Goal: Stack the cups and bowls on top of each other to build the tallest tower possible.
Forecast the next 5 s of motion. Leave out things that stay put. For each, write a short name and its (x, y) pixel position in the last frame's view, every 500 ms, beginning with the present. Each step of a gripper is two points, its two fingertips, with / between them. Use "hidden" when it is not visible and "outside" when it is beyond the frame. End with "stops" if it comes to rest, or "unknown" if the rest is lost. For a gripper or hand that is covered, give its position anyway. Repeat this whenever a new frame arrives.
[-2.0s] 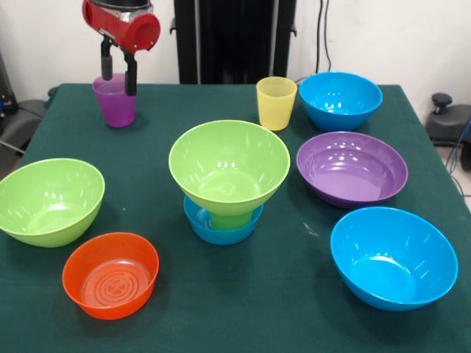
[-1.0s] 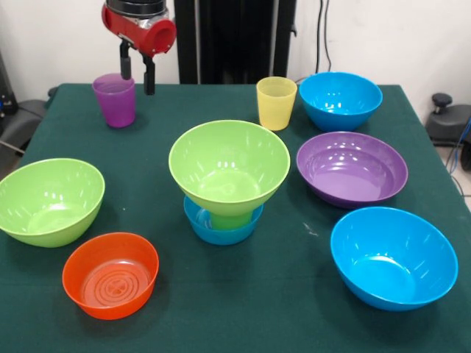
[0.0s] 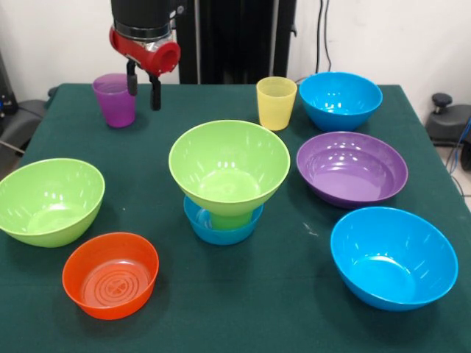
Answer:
gripper: (154, 109)/(137, 98) (153, 111)/(137, 100) (138, 88)/(122, 76) (127, 79)/(112, 67) (131, 86)/(116, 74) (142, 96)/(127, 84) (142, 95)/(127, 84) (147, 103)/(132, 91) (154, 116)/(139, 106) (157, 120)/(143, 110) (133, 105)/(118, 94)

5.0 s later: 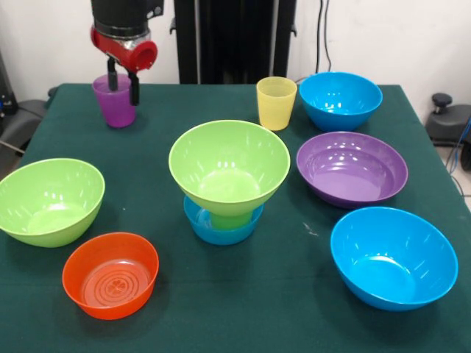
gripper: (135, 106)/(120, 95) (120, 100)/(106, 89) (107, 92)/(94, 81) (116, 84)/(104, 73) (131, 85)/(117, 74) (138, 93)/(124, 82) (150, 105)/(136, 96) (154, 111)/(140, 101) (138, 104)/(125, 94) (122, 96)/(108, 86) (121, 96)/(108, 86)

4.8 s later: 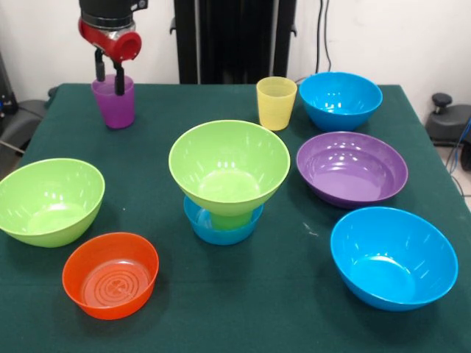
gripper: (120, 95)/(106, 85) (121, 96)/(107, 85) (112, 92)/(99, 82) (112, 88)/(100, 77) (126, 80)/(113, 69) (125, 78)/(113, 68) (132, 84)/(120, 73) (136, 86)/(124, 76) stops

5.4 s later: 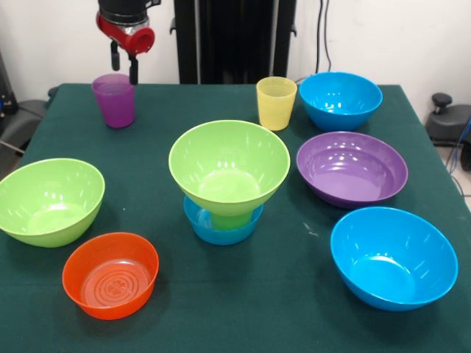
purple plastic cup: (115, 100) (115, 100) (115, 100) (116, 99) (116, 99) (115, 100) (115, 101) (115, 101) (114, 101) (110, 106) (102, 106)
gripper: (134, 84)/(121, 74) (135, 85)/(121, 74) (141, 88)/(127, 78) (149, 91)/(135, 81) (148, 91)/(134, 81) (147, 92)/(133, 82) (146, 92)/(133, 82) (145, 93)/(131, 83) (137, 108)/(123, 98) (136, 134)/(121, 125) (127, 135)/(118, 129)

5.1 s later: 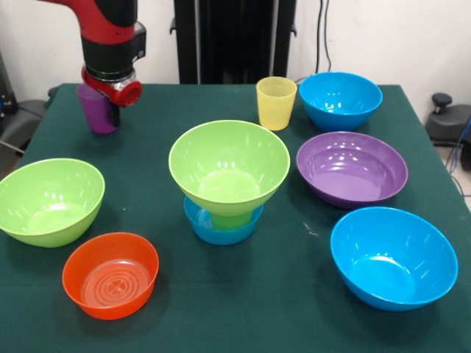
purple plastic cup: (100, 106) (99, 109) (97, 106) (92, 93) (96, 72) (121, 67) (148, 68) (172, 61) (196, 50) (196, 66) (195, 75)
gripper: (118, 128)/(115, 126) (117, 128)/(117, 128) (116, 128)/(116, 128) (111, 115)/(111, 115) (110, 93)/(110, 93) (141, 89)/(141, 89) (169, 94)/(169, 94) (193, 89)/(193, 89) (217, 79)/(217, 79) (219, 96)/(219, 96) (213, 104)/(213, 104)

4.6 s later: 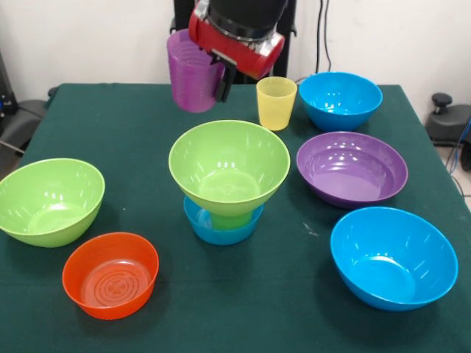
purple plastic cup: (196, 70) (195, 76) (202, 80) (231, 90) (241, 102) (237, 107) (231, 95) (221, 70) (218, 56) (220, 56) (224, 55)
gripper: (217, 99)/(217, 99) (214, 105)/(214, 105) (221, 109)/(221, 109) (247, 116)/(247, 116) (260, 128)/(260, 128) (256, 133)/(256, 133) (250, 124)/(250, 124) (241, 101)/(241, 101) (238, 86)/(238, 86) (241, 87)/(241, 87) (246, 87)/(246, 87)

